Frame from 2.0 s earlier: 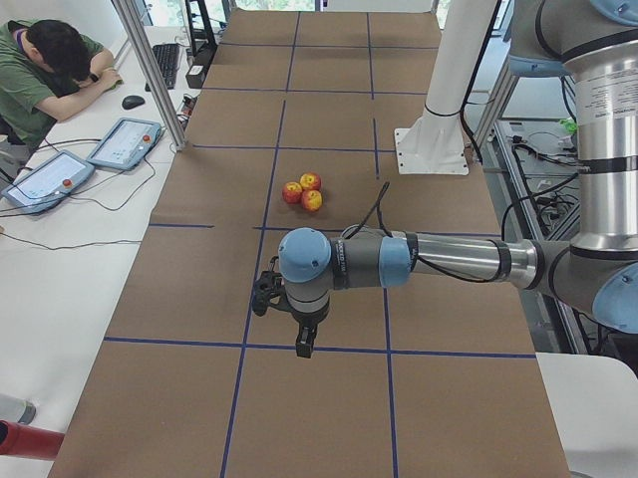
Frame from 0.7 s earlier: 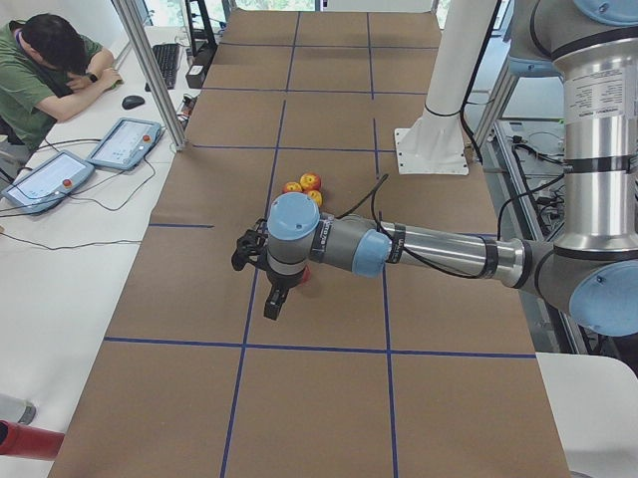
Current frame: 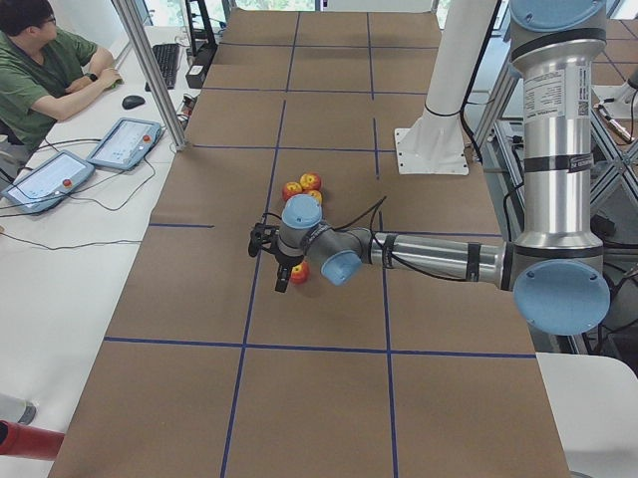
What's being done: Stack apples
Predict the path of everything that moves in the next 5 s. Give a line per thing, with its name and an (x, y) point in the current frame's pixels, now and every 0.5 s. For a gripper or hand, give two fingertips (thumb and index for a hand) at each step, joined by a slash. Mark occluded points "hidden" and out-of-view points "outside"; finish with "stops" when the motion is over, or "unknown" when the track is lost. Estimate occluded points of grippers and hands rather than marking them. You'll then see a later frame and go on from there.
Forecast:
red-yellow apple: (298, 272) (298, 272) (298, 272) (298, 272) (298, 272) (298, 258) (298, 237) (298, 216) (298, 202) (298, 188) (299, 178)
human hand on the left: (115, 72)/(123, 81) (115, 72)/(123, 81) (115, 72)/(123, 81) (103, 60)/(110, 67) (81, 51)/(89, 58) (75, 52)/(82, 59) (79, 57)/(85, 64) (83, 62)/(88, 69) stops
robot's left gripper: (280, 288)/(287, 261) (282, 284)/(288, 258) (289, 279)/(294, 254) (294, 284)/(299, 259) (297, 287)/(302, 262) (300, 285)/(305, 264) (307, 268)/(311, 249) (301, 225)/(302, 207) (301, 191)/(298, 175) stops

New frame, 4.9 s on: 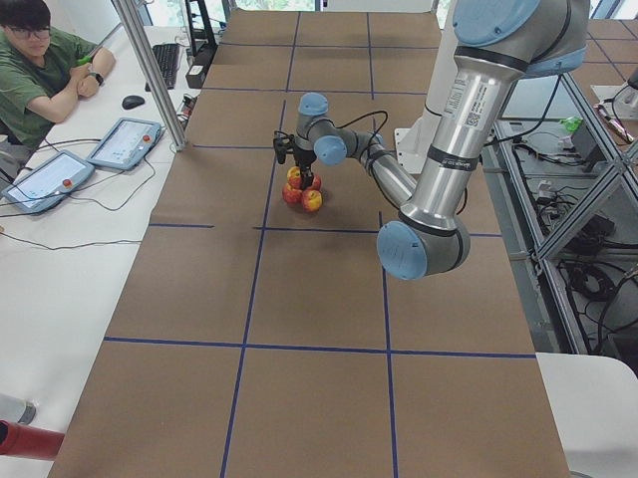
robot's left gripper: (304, 190)/(300, 175) (309, 193)/(305, 179) (311, 193)/(307, 177) (308, 190)/(303, 170) (289, 188)/(286, 168) (276, 213)/(280, 192) (268, 272)/(281, 248) (287, 318)/(301, 286) (299, 323)/(311, 290) (291, 319)/(304, 285) (289, 318)/(302, 284)

